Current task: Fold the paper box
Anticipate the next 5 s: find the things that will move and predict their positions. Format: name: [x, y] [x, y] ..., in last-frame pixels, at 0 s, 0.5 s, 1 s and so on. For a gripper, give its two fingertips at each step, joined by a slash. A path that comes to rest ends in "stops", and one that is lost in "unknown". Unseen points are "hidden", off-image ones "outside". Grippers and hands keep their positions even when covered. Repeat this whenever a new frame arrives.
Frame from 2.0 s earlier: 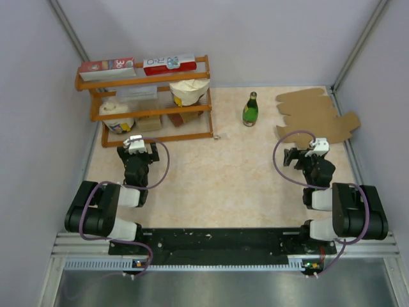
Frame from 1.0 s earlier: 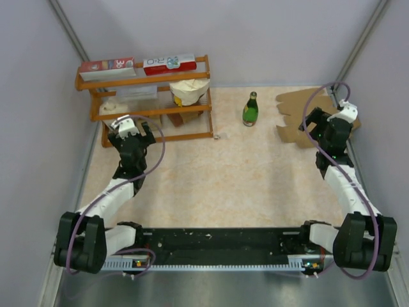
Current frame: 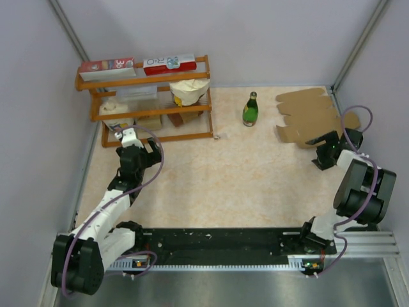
flat brown cardboard box blank: [313, 118] [313, 118] [313, 117] [313, 117] [318, 119] [324, 128] [322, 136] [314, 142] [264, 134] [229, 162] [215, 180]
robot's left gripper: [139, 155]/[158, 148] [140, 155]/[159, 149] [142, 154]/[161, 149] [143, 155]/[162, 149] [146, 153]/[165, 149] [151, 148]/[169, 145] [157, 150]/[174, 148] [159, 150]/[176, 148] [157, 145]/[175, 143] [153, 134]/[172, 133] [143, 129]/[164, 128]
robot's right gripper: [307, 144]/[313, 160] [306, 140]/[309, 153] [305, 139]/[305, 146] [304, 143]/[304, 144] [311, 144]/[311, 144] [316, 151]/[316, 151] [319, 156]/[319, 156] [311, 162]/[311, 162] [271, 156]/[271, 156] [252, 172]/[252, 171] [244, 194]/[244, 194]

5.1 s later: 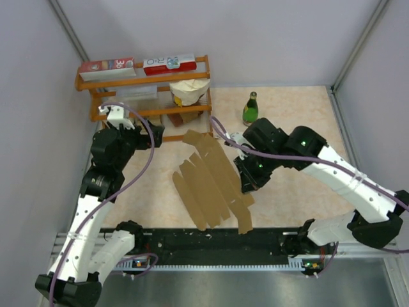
flat brown cardboard box blank: [213, 184] [220, 195] [226, 199] [226, 199] [226, 199] [226, 199] [226, 199] [226, 199] [227, 199] [226, 199] [222, 198]
robot's left gripper: [141, 127]/[162, 126] [143, 129]/[164, 129] [151, 136]/[170, 136] [176, 140]/[191, 145] [202, 150]/[217, 159] [222, 135]/[233, 146] [225, 148]/[232, 158] [228, 156]/[232, 161] [231, 160]/[231, 160] [232, 153]/[232, 153] [221, 154]/[221, 154]
robot's right gripper: [243, 191]/[243, 191] [244, 195]/[251, 189] [258, 178]/[275, 176] [251, 177]/[265, 179] [250, 175]/[264, 177] [256, 173]/[270, 175] [256, 173]/[269, 175] [256, 173]/[269, 175] [256, 173]/[269, 174] [255, 169]/[268, 170] [251, 171]/[263, 169]

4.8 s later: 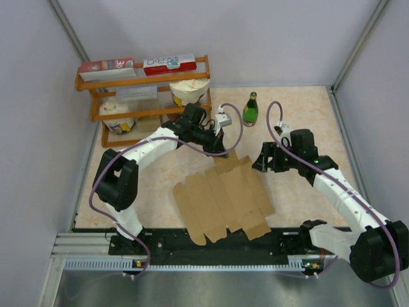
flat brown cardboard box blank: [224, 199] [218, 197] [219, 196] [221, 195] [221, 190] [221, 191] [220, 191] [223, 193] [225, 196] [230, 193] [231, 195]
robot's left gripper: [227, 156]/[227, 156] [219, 152]/[219, 152] [220, 153]/[220, 153] [218, 149]/[218, 149] [217, 145]/[217, 145] [216, 146]/[216, 146] [217, 147]/[217, 147] [212, 137]/[218, 144] [205, 129]/[212, 136] [203, 140]/[210, 147] [210, 143]/[215, 152]
robot's right gripper: [253, 166]/[267, 165] [247, 172]/[258, 170] [243, 172]/[252, 170] [243, 174]/[250, 173] [244, 174]/[249, 173] [248, 174]/[250, 173] [249, 175]/[249, 175] [247, 173]/[247, 173] [244, 178]/[244, 178] [249, 172]/[249, 172] [247, 173]/[247, 173]

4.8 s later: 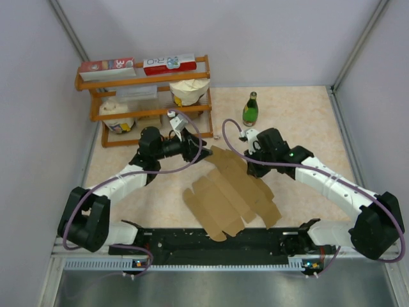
flat brown cardboard box blank: [231, 194] [230, 196] [230, 198] [229, 198] [229, 200] [229, 202] stops
robot's left gripper: [207, 143]/[212, 151] [218, 151]/[222, 160] [222, 151]/[226, 160] [222, 151]/[226, 160] [221, 151]/[226, 160] [221, 152]/[227, 161] [221, 151]/[227, 160] [221, 149]/[228, 159] [227, 155]/[231, 164] [226, 160]/[229, 166] [229, 163]/[232, 168]
robot's right gripper: [248, 172]/[248, 172] [245, 174]/[245, 174] [245, 175]/[245, 175] [244, 175]/[244, 175] [245, 178]/[245, 178] stops

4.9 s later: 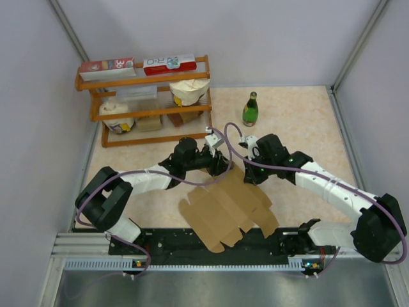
robot's left gripper: [229, 161]/[233, 166] [229, 166]/[231, 169] [230, 165]/[232, 167] [231, 163]/[234, 165] [232, 162]/[233, 163] [231, 163]/[234, 164] [234, 164]/[238, 166] [236, 166]/[240, 168] [203, 160]/[217, 165] [200, 168]/[210, 173] [209, 171]/[216, 177]

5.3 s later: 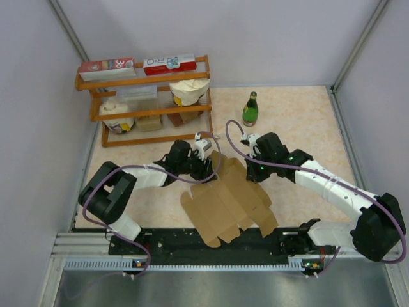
flat brown cardboard box blank: [228, 200] [229, 200] [229, 201] [230, 202] [231, 204] [232, 205] [233, 206] [233, 203] [232, 197] [234, 196] [236, 194]
robot's left gripper: [209, 172]/[217, 177] [210, 174]/[216, 178] [213, 177]/[217, 180] [217, 180]/[219, 182] [219, 185]/[222, 188] [222, 189]/[225, 192] [225, 192]/[228, 195] [224, 189]/[229, 193] [215, 168]/[216, 169] [200, 153]/[202, 154] [194, 143]/[198, 145]
robot's right gripper: [247, 179]/[247, 178] [247, 179]/[248, 179] [248, 180]/[248, 180] [248, 180]/[248, 180] [248, 180]/[248, 180] [248, 180]/[248, 180] [248, 180]/[248, 180] [249, 179]/[249, 179] [252, 175]/[252, 175] [250, 174]/[250, 174] [250, 170]/[250, 170]

